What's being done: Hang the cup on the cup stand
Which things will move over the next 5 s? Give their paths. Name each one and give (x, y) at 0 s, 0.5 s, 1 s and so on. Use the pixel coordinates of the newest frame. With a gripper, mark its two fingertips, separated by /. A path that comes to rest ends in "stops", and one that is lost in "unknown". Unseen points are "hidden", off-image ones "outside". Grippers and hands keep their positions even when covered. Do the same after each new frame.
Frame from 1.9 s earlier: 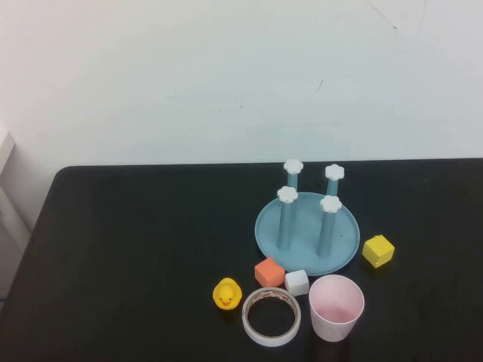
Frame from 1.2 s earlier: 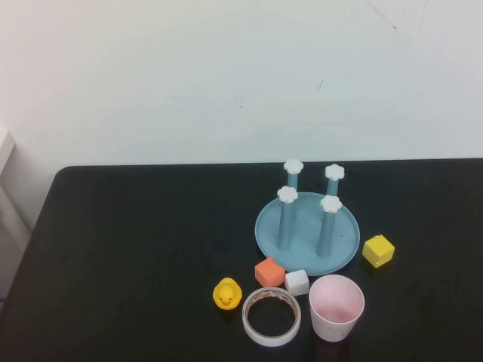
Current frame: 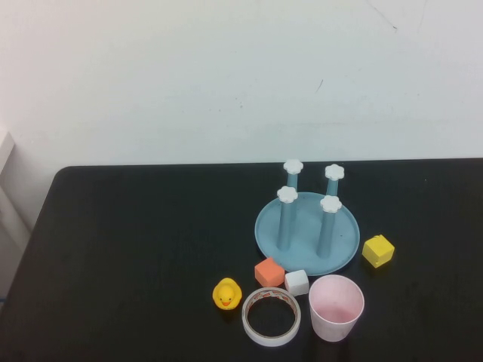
pink plastic cup: (336, 308) (336, 308) (336, 308) (336, 308) (335, 299) (334, 277) (324, 252) (282, 214) (239, 176) (249, 178) (268, 185)
robot's left gripper: (20, 359)/(20, 359) (48, 330)/(48, 330) (147, 259)/(147, 260) (291, 290)/(296, 296) (327, 288)/(360, 312) (331, 317)/(339, 323) (340, 234)/(340, 234) (298, 177)/(298, 178) (229, 144)/(229, 145) (246, 159)/(246, 160) (274, 159)/(275, 159)
robot's right gripper: outside outside outside outside outside outside outside outside (385, 278)/(386, 293) (341, 157)/(351, 213) (287, 140)/(303, 197)

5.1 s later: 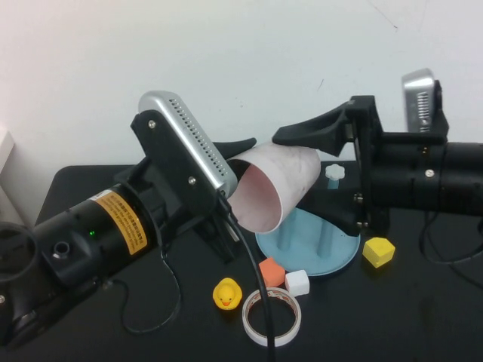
pink plastic cup: (272, 186) (276, 187) (273, 153) (305, 109) (309, 113) (293, 117) (276, 120) (287, 146) (293, 176) (293, 183) (292, 184)
robot's left gripper: (274, 159)/(275, 160) (281, 164)/(282, 165) (259, 150)/(282, 180) (127, 135)/(164, 156) outside outside outside outside outside outside outside
robot's right gripper: (276, 139)/(292, 195) (268, 143)/(284, 191) (266, 133)/(284, 180) (283, 66)/(321, 75) (285, 107)/(324, 94) (270, 118)/(301, 91) (255, 124)/(283, 98) (266, 152)/(294, 134) (271, 150)/(304, 139) (320, 74)/(321, 74) (467, 112)/(467, 112)

